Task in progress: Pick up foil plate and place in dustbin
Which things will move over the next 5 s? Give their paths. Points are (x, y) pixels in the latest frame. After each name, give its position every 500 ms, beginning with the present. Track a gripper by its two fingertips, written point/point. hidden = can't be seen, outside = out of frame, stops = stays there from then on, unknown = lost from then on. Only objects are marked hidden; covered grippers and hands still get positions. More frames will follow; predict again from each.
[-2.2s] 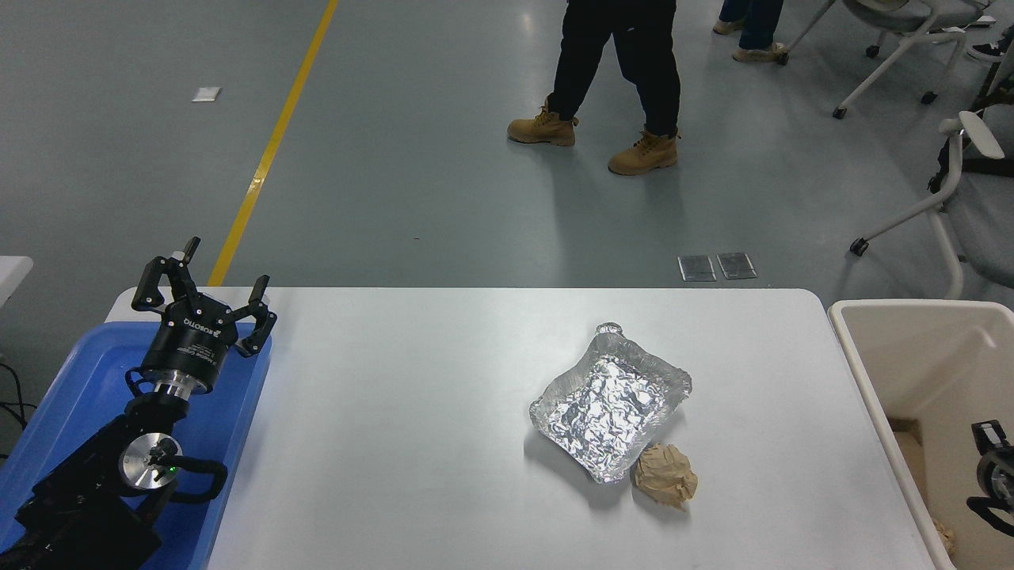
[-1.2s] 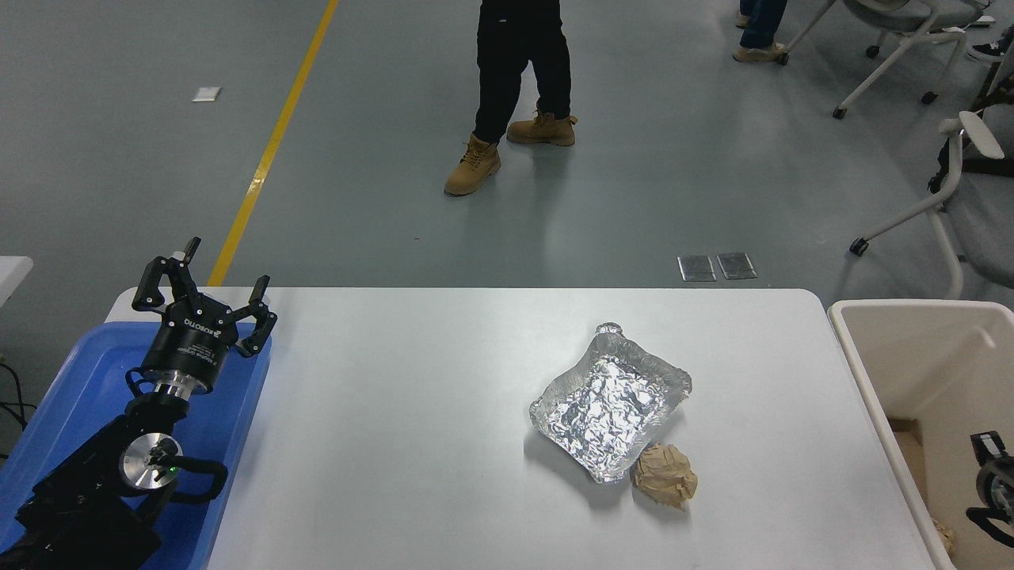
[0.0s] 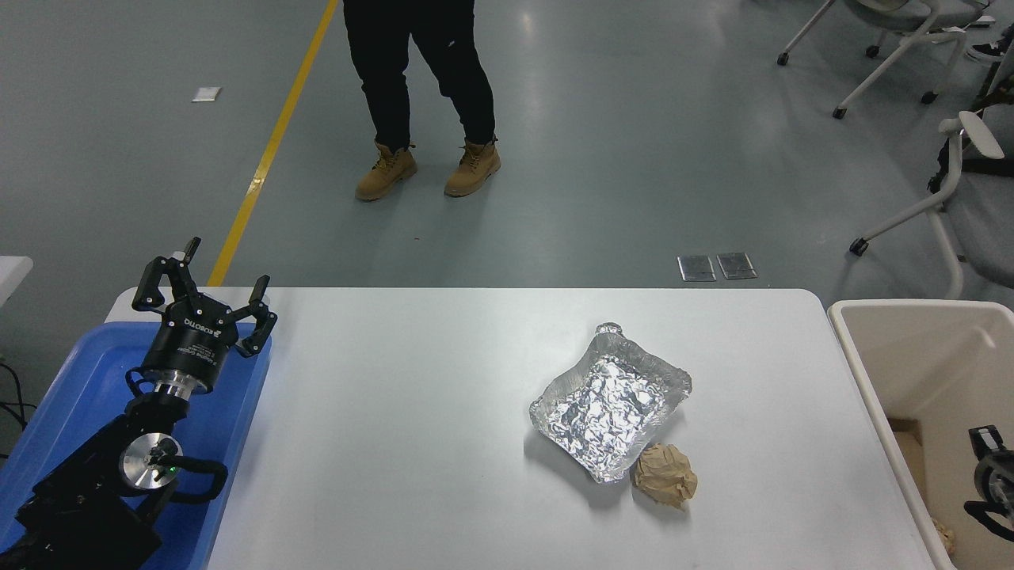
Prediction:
robot's right gripper: (989, 462)/(1001, 488) (983, 368)/outside (923, 285)/(971, 340) (857, 253)/(922, 305) (779, 207)/(857, 255) (730, 262)/(803, 306) (687, 341)/(743, 388) (671, 372)/(715, 422) (645, 395)/(691, 438) (641, 409)/(682, 444) (654, 417)/(676, 437)

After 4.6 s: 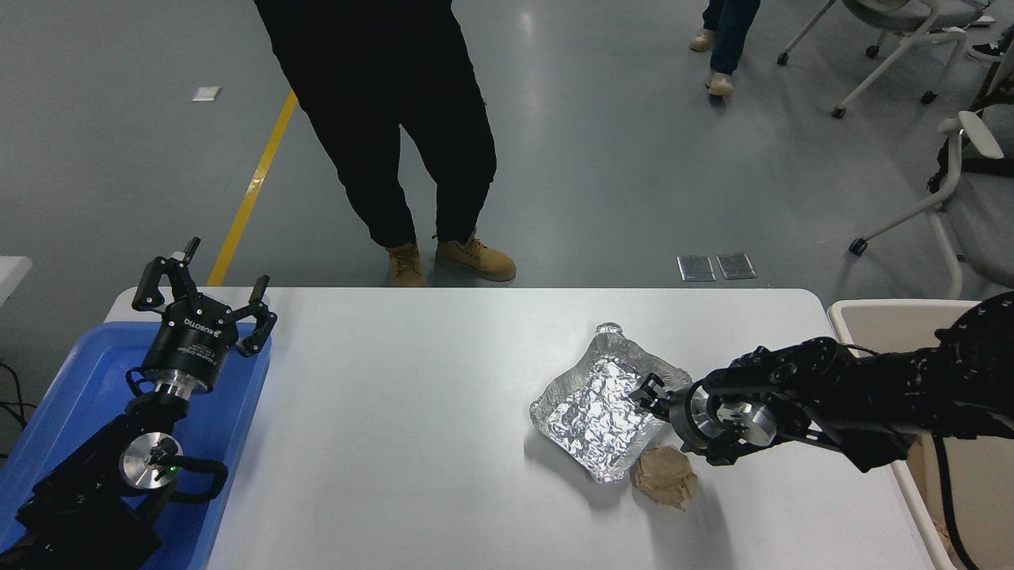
aluminium foil plate: (610, 405) (610, 405) (609, 407) (615, 386) (650, 287) (704, 166) (763, 137) (884, 169) (995, 271) (1000, 388) (976, 434)
robot's right gripper: (643, 409)/(684, 444) (655, 418)/(674, 435) (663, 427)/(663, 427) (667, 393)/(667, 393) (711, 288)/(711, 288) (772, 170)/(772, 170) (813, 151)/(813, 151) (967, 172)/(967, 172) outside outside outside

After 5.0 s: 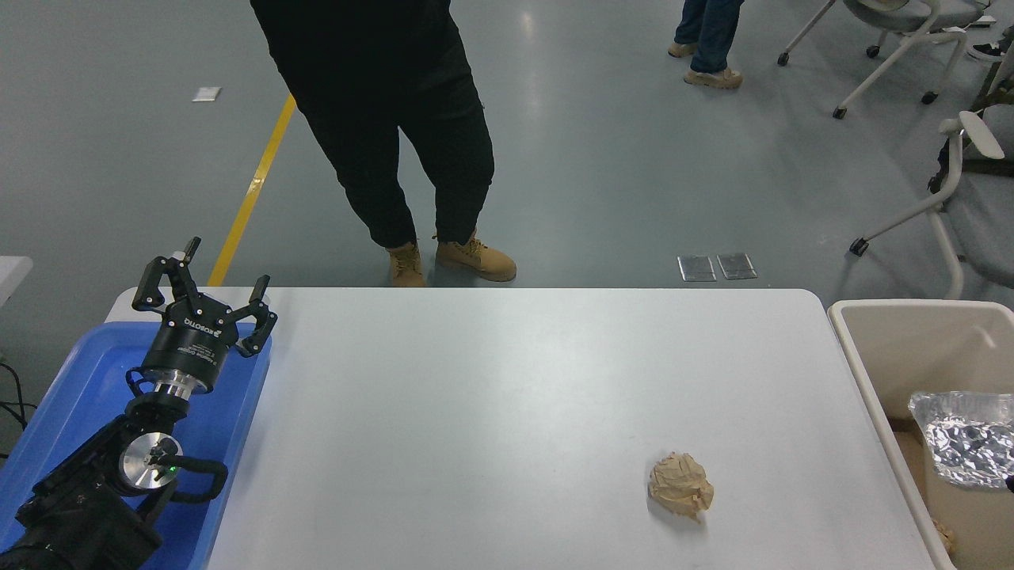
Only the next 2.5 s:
aluminium foil plate: (974, 437) (951, 471) (933, 485) (919, 496) stops
robot's right gripper: outside outside (1010, 360)/outside (889, 208)/(945, 260) (793, 206)/(871, 245) (759, 261)/(850, 291)

